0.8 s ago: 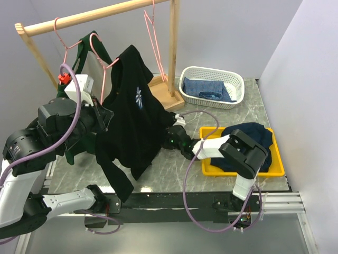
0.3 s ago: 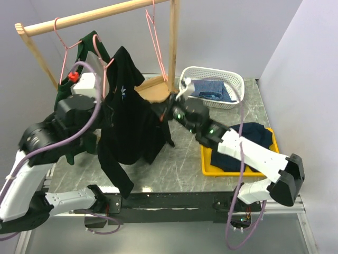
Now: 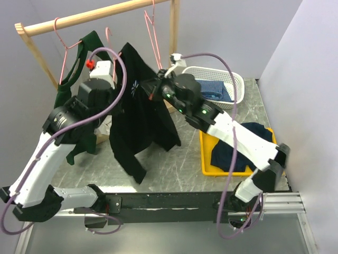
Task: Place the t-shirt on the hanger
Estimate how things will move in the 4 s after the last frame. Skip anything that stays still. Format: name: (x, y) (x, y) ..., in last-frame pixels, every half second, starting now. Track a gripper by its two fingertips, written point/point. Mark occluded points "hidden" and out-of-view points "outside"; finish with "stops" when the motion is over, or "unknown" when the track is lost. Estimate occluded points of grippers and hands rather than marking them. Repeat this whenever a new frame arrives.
black t-shirt with flower print: (139, 113) (131, 92) (132, 85) (129, 89) (126, 91) stops
pink wire hanger: (115, 66) (106, 44) (106, 36) (107, 41) (106, 43) stops
robot's left gripper: (119, 100)/(120, 100) (114, 76)/(115, 76) (114, 68)/(114, 67) (114, 74)/(115, 74) (106, 74)/(113, 72) (93, 75)/(114, 71) (97, 79)/(119, 76) (149, 119)/(169, 123) (152, 146)/(169, 150)
robot's right gripper: (142, 84)/(142, 84) (134, 64)/(134, 64) (130, 61)/(130, 61) (130, 78)/(130, 78) (135, 105)/(149, 105) (145, 119)/(161, 118) (157, 124)/(173, 123) (186, 131)/(200, 134) (193, 141)/(207, 145)

